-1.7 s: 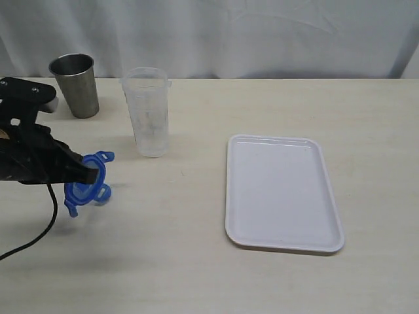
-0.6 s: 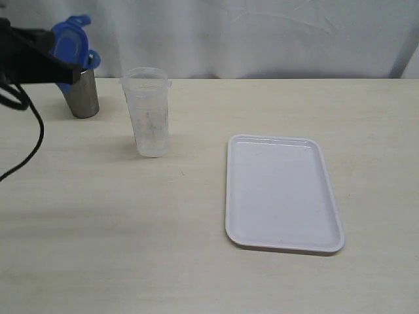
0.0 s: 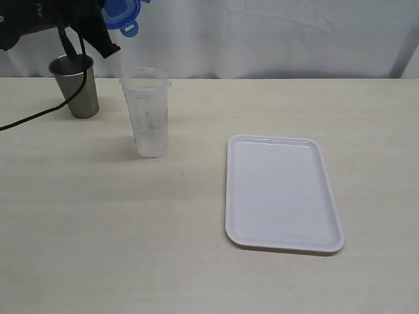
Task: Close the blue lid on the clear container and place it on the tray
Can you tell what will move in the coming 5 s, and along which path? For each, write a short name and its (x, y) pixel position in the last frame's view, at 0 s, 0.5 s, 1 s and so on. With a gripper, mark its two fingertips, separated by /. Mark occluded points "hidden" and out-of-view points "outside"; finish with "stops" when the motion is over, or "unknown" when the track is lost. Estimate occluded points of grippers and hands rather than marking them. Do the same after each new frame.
blue lid: (119, 9) (143, 17) (160, 27) (151, 41) (146, 33) (148, 42) (146, 48) (145, 45) (144, 41) (147, 43) (149, 49)
robot's left gripper: outside outside/(122, 0) (154, 20)/(155, 23) (149, 31)/(149, 34) (141, 15)/(142, 19) (145, 27)/(146, 30) (143, 33)/(144, 36) (141, 29)/(142, 32) (140, 24)/(141, 27) (143, 29)/(144, 32) (146, 35)/(146, 38)

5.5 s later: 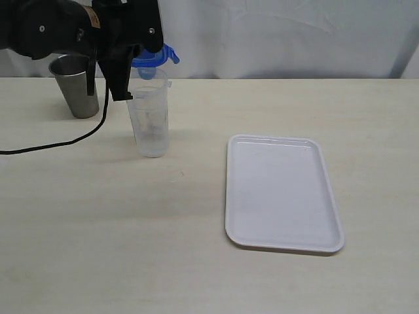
blue lid: (148, 55) (151, 51) (151, 50) (149, 54) (146, 61) (147, 63) (153, 49) (157, 35) (158, 31) (148, 33) (156, 48)
robot's left gripper: (147, 42)/(147, 45) (148, 32)/(149, 36) (148, 34)/(149, 37) (146, 42)/(147, 45) (145, 48)/(145, 51) (144, 63)/(145, 66) (152, 33)/(152, 36) (143, 17)/(144, 20) (163, 21)/(164, 25) (137, 26)/(138, 29) (156, 41)/(156, 44)

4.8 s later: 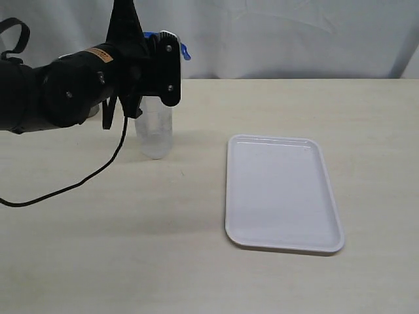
blue lid: (156, 48) (155, 48) (155, 47) (153, 46) (147, 42) (143, 40) (148, 42) (151, 52) stops
robot's left gripper: (158, 40)/(158, 43) (158, 47)/(159, 50) (158, 47)/(158, 51) (156, 43)/(156, 46) (153, 39)/(153, 42) (140, 37)/(140, 40) (148, 36)/(148, 39) (152, 47)/(152, 51) (153, 50)/(153, 53) (153, 54)/(154, 57) (152, 51)/(152, 54)

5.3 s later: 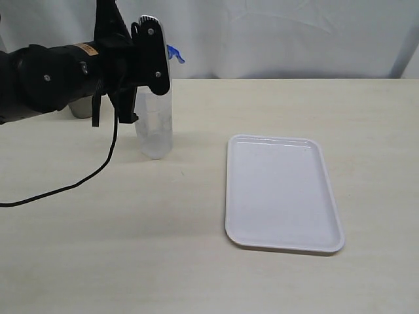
blue lid: (150, 50) (150, 51) (150, 58) (146, 72) (150, 75) (150, 77) stops
robot's left gripper: (151, 49)/(151, 52) (151, 50)/(151, 54) (150, 57)/(150, 60) (147, 72)/(147, 75) (153, 89)/(153, 92) (152, 93)/(153, 95) (154, 97)/(154, 100) (151, 93)/(151, 97) (148, 78)/(154, 111) (142, 78)/(153, 115) (123, 49)/(146, 86)

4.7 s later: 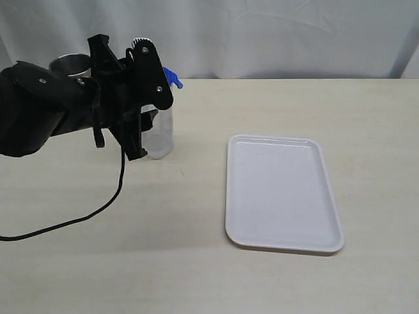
robot's left gripper: (139, 74)/(152, 111) (92, 26)/(119, 50) (48, 23)/(50, 24) (94, 102)/(95, 103) (103, 104)/(104, 106) (120, 111)/(121, 112) (116, 96)/(117, 97) (110, 91)/(111, 92) (96, 101)/(98, 102) stops
robot's right gripper: outside outside outside outside (380, 82)/(383, 82) (272, 49)/(274, 49) (228, 66)/(229, 66) (205, 76)/(206, 76) (194, 61)/(195, 60) (179, 75)/(181, 74) (178, 79)/(180, 78)

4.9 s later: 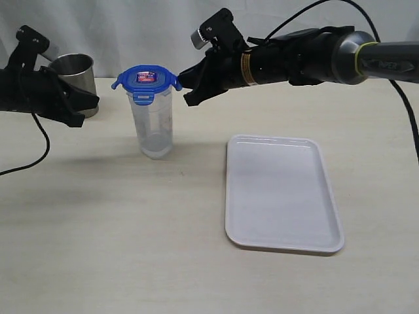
robot's left gripper: (96, 99)/(97, 100) (97, 104)/(99, 105) (98, 105)/(99, 106) (104, 104)/(105, 105) (111, 106)/(112, 107) (110, 87)/(111, 88) (108, 84)/(109, 85) (108, 86)/(109, 87) (112, 80)/(113, 80) (112, 78)/(113, 79) (115, 91)/(116, 91)
robot's right gripper: (178, 80)/(179, 79) (179, 85)/(181, 84) (174, 88)/(175, 87) (182, 84)/(184, 83) (193, 100)/(194, 99) (189, 102)/(190, 101) (189, 102)/(190, 101) (189, 102)/(190, 101) (189, 102)/(190, 101) (199, 89)/(201, 88) (193, 77)/(194, 75)

